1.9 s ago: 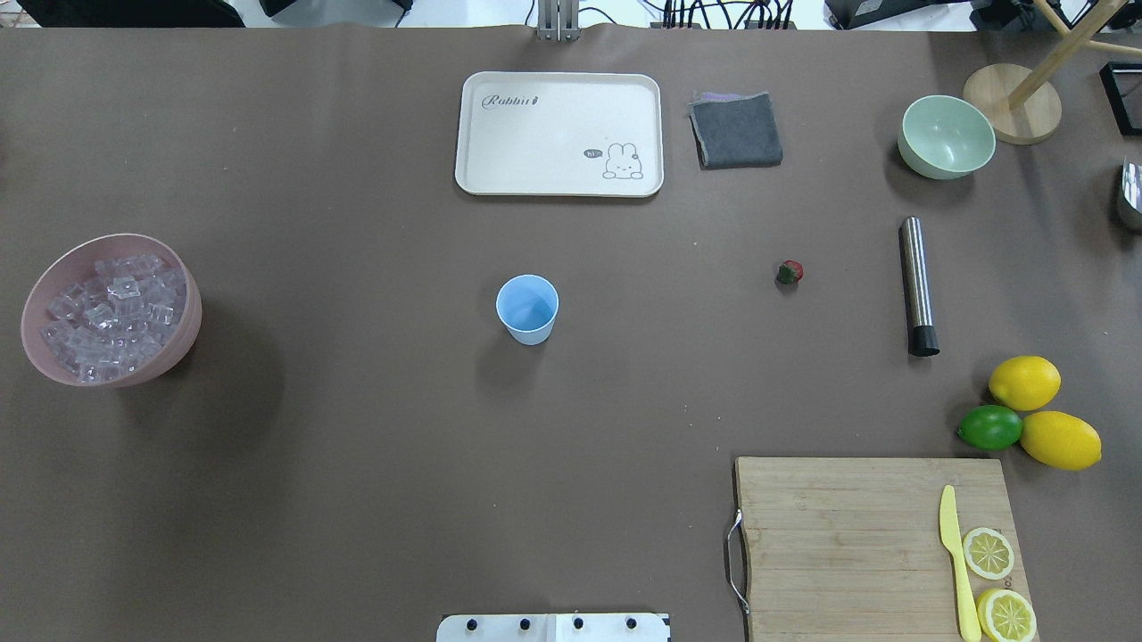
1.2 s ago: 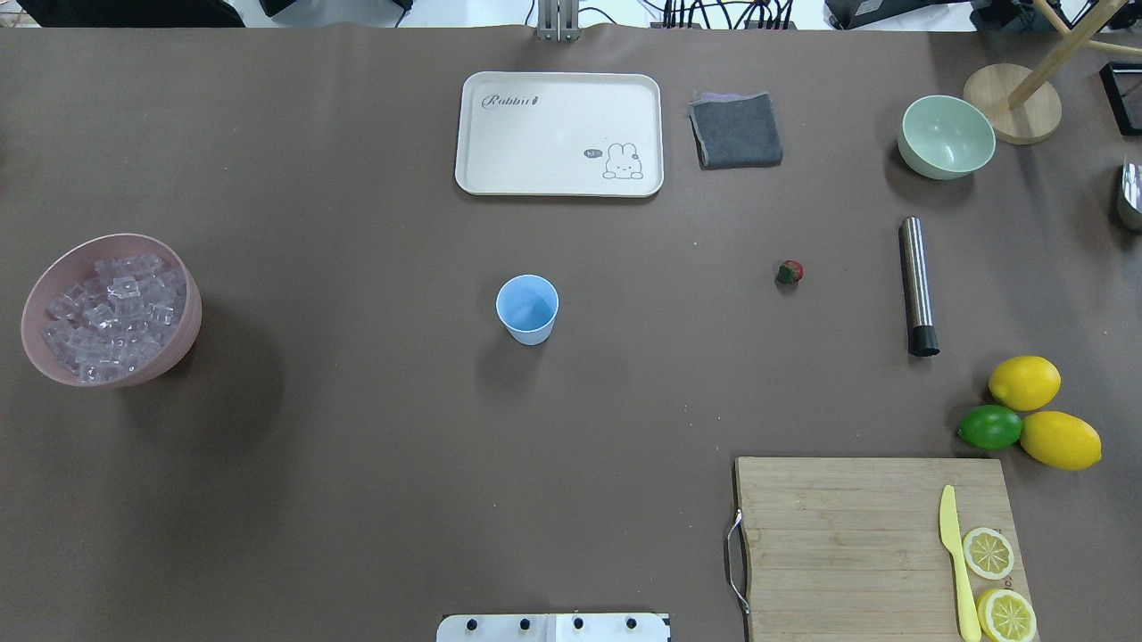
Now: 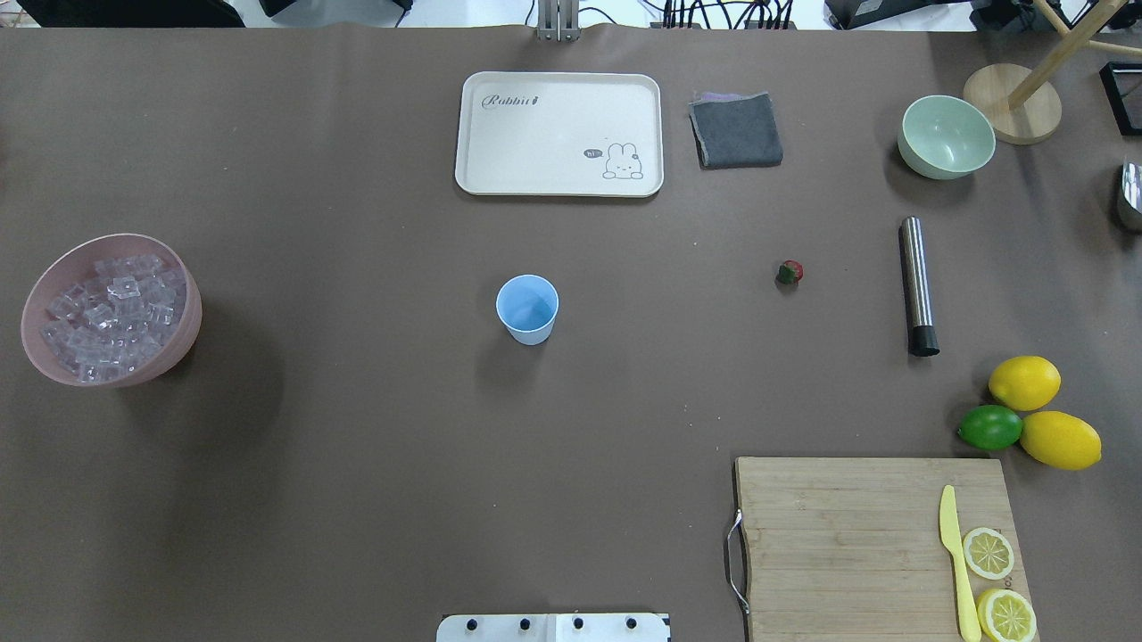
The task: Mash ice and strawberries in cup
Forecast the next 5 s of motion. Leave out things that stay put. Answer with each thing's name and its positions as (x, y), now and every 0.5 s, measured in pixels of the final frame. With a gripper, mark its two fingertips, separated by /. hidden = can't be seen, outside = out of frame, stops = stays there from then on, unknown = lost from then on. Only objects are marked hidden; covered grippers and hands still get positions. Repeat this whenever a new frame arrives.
robot's left gripper: outside outside outside outside outside outside outside outside outside/(50, 247) (44, 261)/(109, 277) (79, 263)/(138, 279)

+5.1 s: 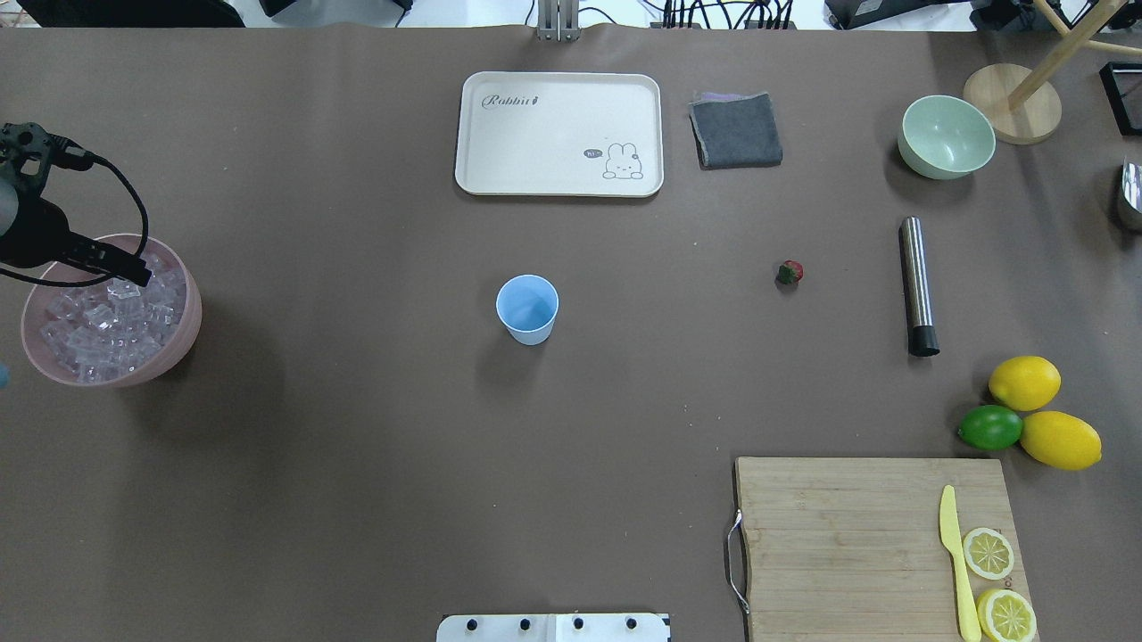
robot's left gripper: (84, 260)/(142, 277) (98, 265)/(154, 283) (97, 273)/(153, 291) (86, 282)/(141, 300) (80, 286)/(136, 304) (87, 284)/(138, 301) (95, 287)/(133, 300) (95, 287)/(134, 300) (108, 290)/(128, 297) (119, 292)/(119, 293) (106, 285)/(130, 293)

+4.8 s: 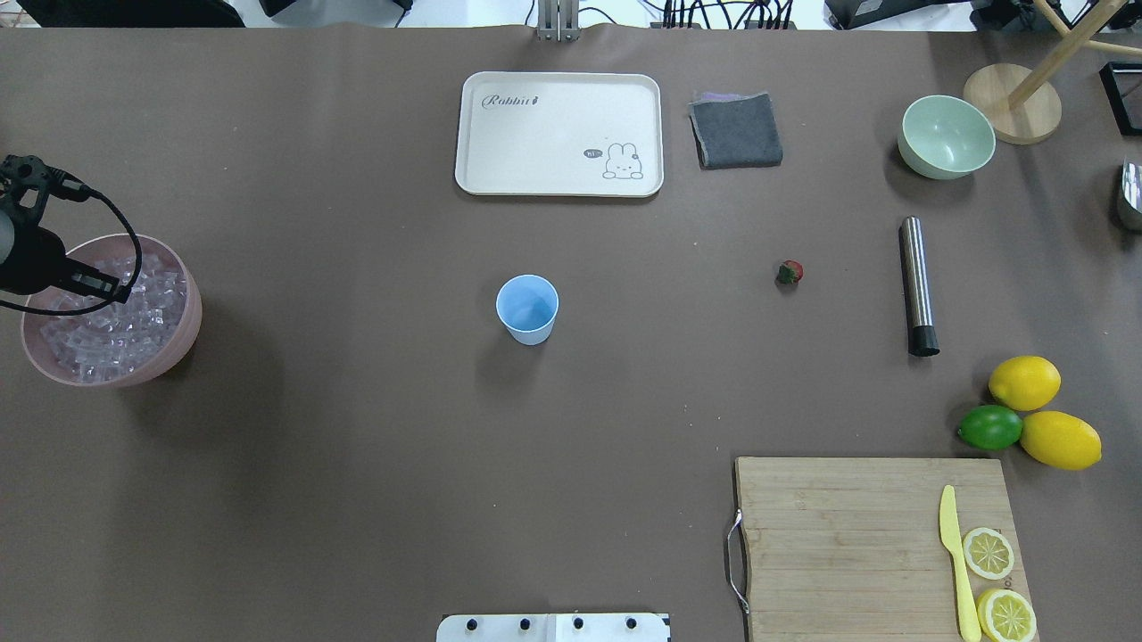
clear ice cube: (125, 289) (129, 289) (133, 287) (136, 284) (139, 282) (137, 280) (129, 276) (99, 265) (169, 221) (387, 226) (493, 269)
robot's left gripper: (115, 289)/(122, 292) (82, 275)/(140, 295) (86, 266)/(147, 286) (96, 262)/(151, 281) (105, 264)/(150, 279) (121, 269)/(141, 276) (121, 270)/(137, 276) (77, 252)/(94, 258) (128, 208)/(145, 212) (379, 212)/(395, 212) (492, 276)/(509, 276)

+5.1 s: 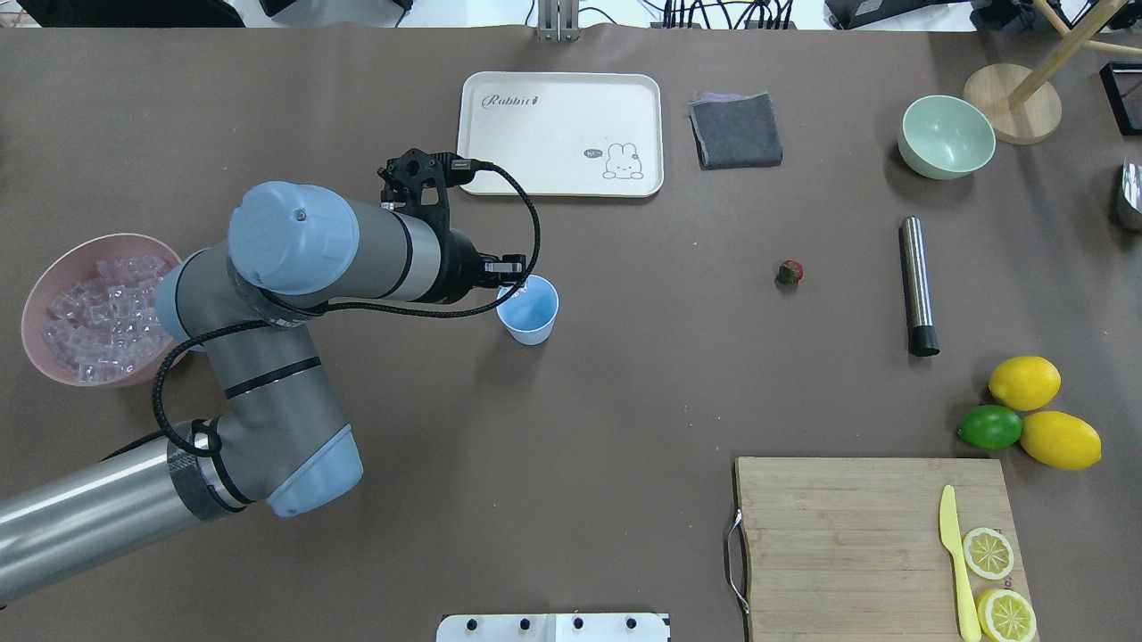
clear ice cube: (512, 278) (520, 292) (521, 314) stops
robot's left gripper: (500, 279)/(517, 279) (502, 286)/(535, 286) (471, 278)/(538, 276) (314, 228)/(391, 240) (114, 228)/(194, 255) (51, 229)/(123, 258) (38, 239)/(112, 262) (53, 257)/(125, 275) (53, 276)/(124, 293) (52, 284)/(120, 300) (71, 289)/(133, 305)

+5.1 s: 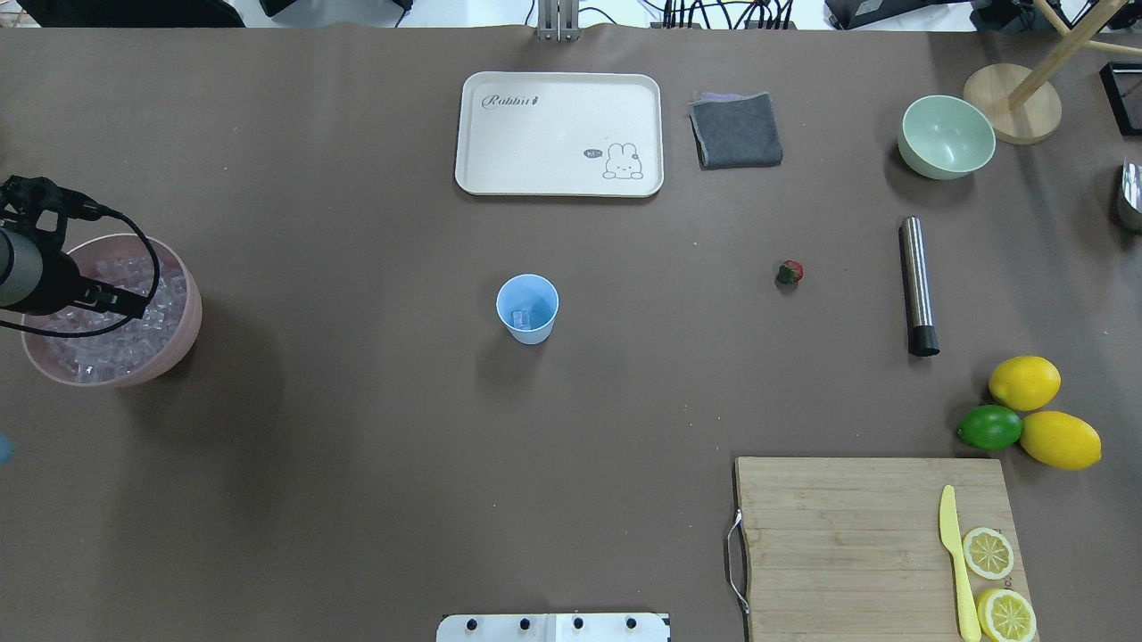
robot's left gripper: (72, 290)/(135, 306) (71, 295)/(132, 311) (83, 297)/(130, 310) (93, 298)/(112, 304) (62, 271)/(63, 271) (65, 262)/(72, 264) (54, 259)/(101, 270) (71, 280)/(117, 289) (71, 287)/(117, 296) (80, 295)/(124, 305) (78, 298)/(121, 308)

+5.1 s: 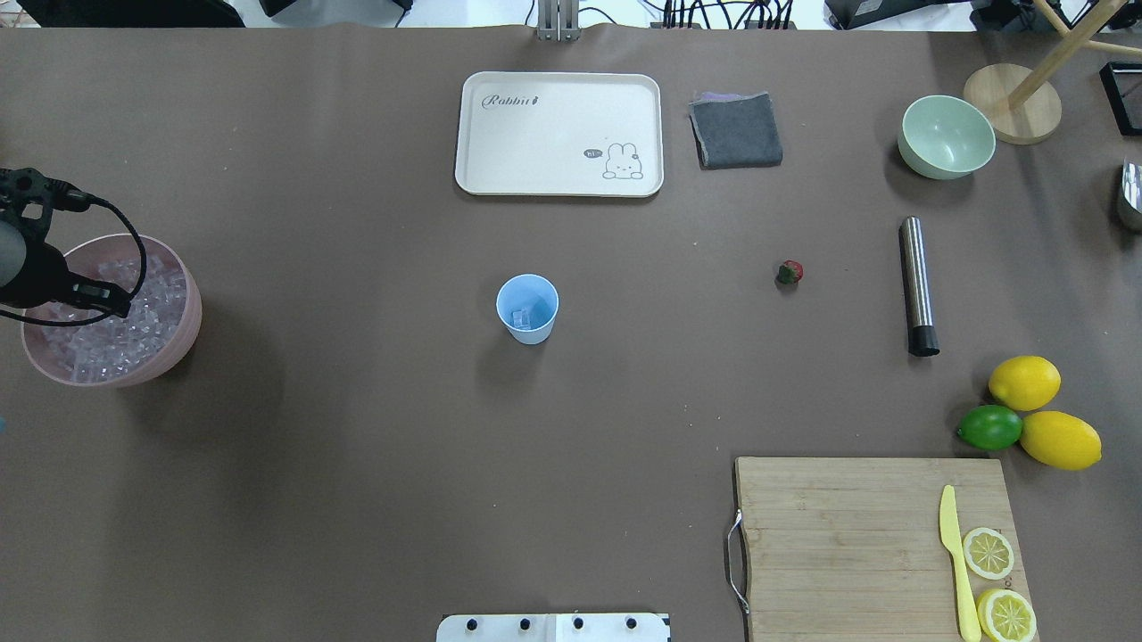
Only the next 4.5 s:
robot's left gripper: (78, 298)/(121, 307) (81, 296)/(122, 305) (87, 298)/(118, 305) (102, 300)/(110, 302) (102, 298)/(105, 298) (88, 291)/(121, 299) (81, 295)/(114, 304) (78, 303)/(111, 311) (85, 305)/(110, 311) (67, 290)/(86, 295)

